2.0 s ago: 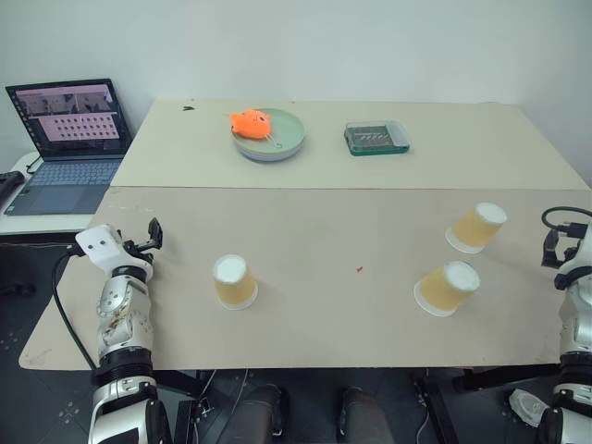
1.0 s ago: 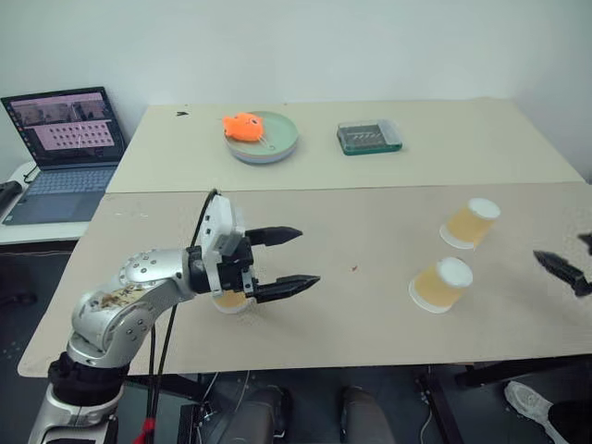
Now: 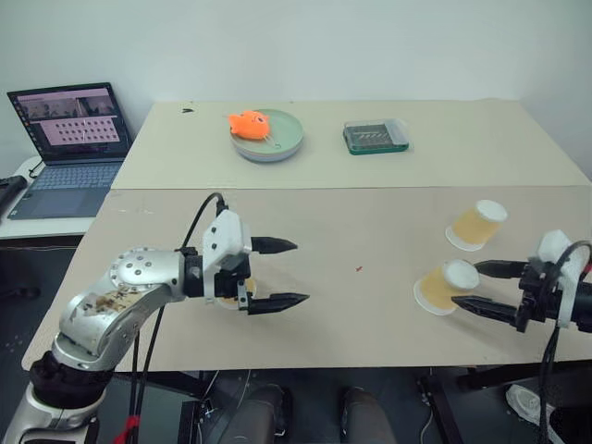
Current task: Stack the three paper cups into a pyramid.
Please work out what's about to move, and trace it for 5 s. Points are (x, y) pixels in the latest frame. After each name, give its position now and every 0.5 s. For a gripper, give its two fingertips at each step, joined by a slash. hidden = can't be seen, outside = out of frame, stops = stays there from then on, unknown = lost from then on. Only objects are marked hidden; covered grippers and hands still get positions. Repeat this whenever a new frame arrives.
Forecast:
yellow paper cup: (446, 288) (446, 288) (443, 284) (395, 243) (339, 257) (319, 245) stops
left gripper: (310, 296)/(298, 247) (310, 290)/(298, 241) (308, 287)/(295, 238) (302, 283)/(289, 235) (297, 281)/(283, 233) (297, 280)/(283, 232) (300, 277)/(286, 230) (303, 277)/(289, 230) (305, 277)/(292, 231) (306, 275)/(294, 228) (304, 273)/(292, 226)
right gripper: (450, 298)/(472, 265) (438, 291)/(460, 260) (432, 280)/(450, 256) (387, 244)/(396, 216) (330, 262)/(331, 233) (309, 248)/(310, 221) (317, 246)/(322, 213) (369, 220)/(388, 199) (422, 195)/(455, 184) (454, 201)/(490, 193) (448, 224)/(482, 214)

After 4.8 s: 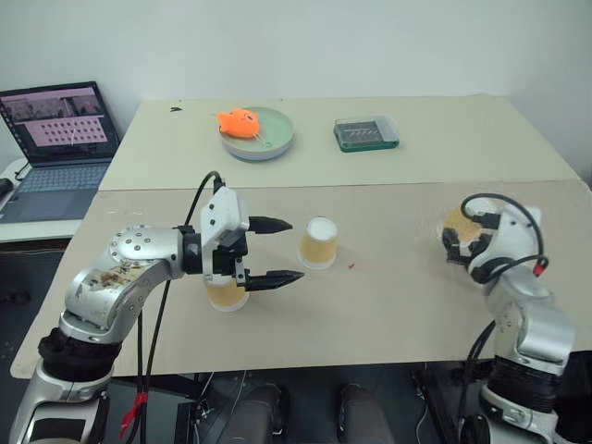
yellow paper cup: (317, 243) (317, 243) (317, 243) (317, 243) (317, 243) (317, 243) (315, 243) (309, 243) (305, 243) (309, 243) (311, 243)
yellow paper cup: (466, 223) (462, 221) (464, 220) (463, 218) (418, 218) (382, 233) (361, 243) (350, 244) (347, 246) (351, 248) (352, 248)
left gripper: (304, 274)/(293, 227) (304, 272)/(291, 225) (303, 269)/(290, 222) (302, 266)/(289, 219) (303, 266)/(289, 219) (303, 265)/(287, 217) (301, 262)/(286, 215) (300, 261)/(284, 214) (300, 261)/(283, 214) (297, 246)/(276, 200) (257, 235)/(219, 209)
right gripper: (446, 229)/(481, 219) (450, 216)/(483, 207) (452, 206)/(479, 198) (450, 198)/(473, 191) (400, 210)/(423, 196) (363, 235)/(384, 213) (342, 249)/(361, 222) (330, 250)/(348, 221) (328, 250)/(338, 220) (345, 222)/(357, 188) (397, 194)/(422, 165)

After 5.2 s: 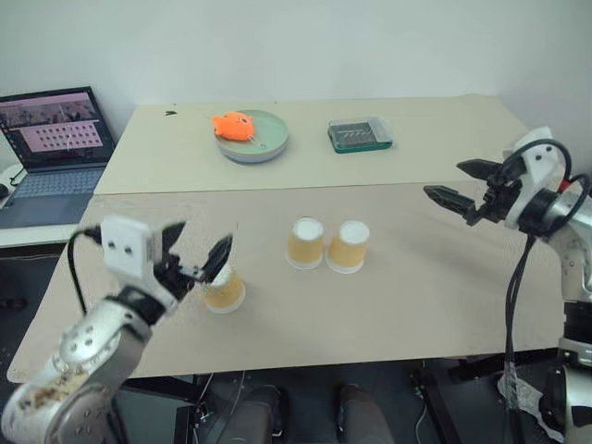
yellow paper cup: (228, 283) (228, 283) (228, 283) (226, 281) (221, 277) (228, 203) (324, 158) (331, 180) (338, 201) (338, 211) (335, 211)
left gripper: (231, 234)/(185, 221) (232, 266)/(188, 257) (241, 265)/(200, 253) (239, 268)/(202, 255) (239, 260)/(205, 251) (251, 194)/(218, 172) (346, 148)/(324, 119) (353, 171)/(335, 142) (360, 194)/(346, 166) (365, 191)/(357, 165) (327, 129)/(307, 117)
right gripper: (424, 188)/(456, 165) (407, 234)/(428, 204) (414, 260)/(422, 224) (413, 257)/(421, 220) (413, 255)/(422, 219) (411, 248)/(422, 213) (395, 246)/(410, 211) (392, 245)/(409, 210) (390, 244)/(407, 210) (389, 245)/(407, 211) (393, 236)/(415, 205)

